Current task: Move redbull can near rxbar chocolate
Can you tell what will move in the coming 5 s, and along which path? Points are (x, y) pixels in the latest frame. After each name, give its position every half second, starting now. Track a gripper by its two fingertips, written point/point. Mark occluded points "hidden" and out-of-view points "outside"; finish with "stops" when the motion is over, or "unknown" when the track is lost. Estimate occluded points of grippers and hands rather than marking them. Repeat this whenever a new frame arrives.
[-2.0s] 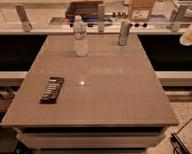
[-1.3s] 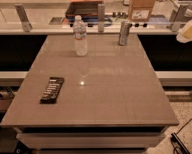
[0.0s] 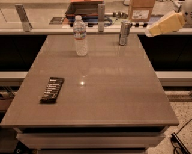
robot gripper: (148, 34)/(151, 29) (143, 32)/(146, 27) (137, 32)/(141, 27) (131, 35)/(134, 29) (131, 34)/(134, 28) (129, 34)/(133, 28) (126, 36)/(131, 29) (124, 37)/(130, 29) (124, 35)/(130, 28) (122, 34)/(128, 27) (119, 35)/(125, 28)

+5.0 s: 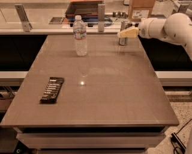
silver Red Bull can: (124, 33) (124, 33) (124, 33) (123, 33) (122, 33) (121, 33) (120, 34) (119, 31) (119, 30) (114, 34) (109, 39)
robot gripper: (119, 35)/(125, 28) (116, 35)/(123, 28) (116, 33)/(122, 27) (117, 32)/(121, 27) (118, 30)/(121, 26) (117, 30)/(121, 26) (116, 30)/(120, 26) (115, 28)/(119, 24) (114, 27)/(118, 23) (109, 31)/(113, 26) (103, 36)/(108, 31)

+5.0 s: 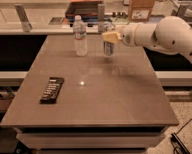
silver Red Bull can: (109, 39) (101, 47) (91, 53) (83, 59) (75, 62) (75, 63) (84, 60) (90, 59) (89, 59) (88, 60) (85, 62)
robot gripper: (103, 36)/(108, 31) (94, 44)/(100, 38) (84, 51)/(91, 44) (75, 56)/(84, 48) (65, 61)/(77, 51) (66, 61)/(79, 52) (75, 58)/(88, 50) (82, 56)/(94, 49) (81, 55)/(92, 49) (80, 56)/(90, 50) (76, 58)/(87, 51)

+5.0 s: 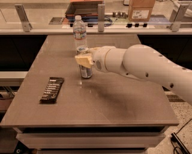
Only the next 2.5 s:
silver Red Bull can: (85, 62) (82, 62) (80, 63) stops
robot gripper: (76, 58)/(87, 51) (73, 60)/(84, 51) (71, 60)/(83, 52) (71, 60)/(83, 52) (71, 61)/(82, 53) (70, 63)/(82, 53)

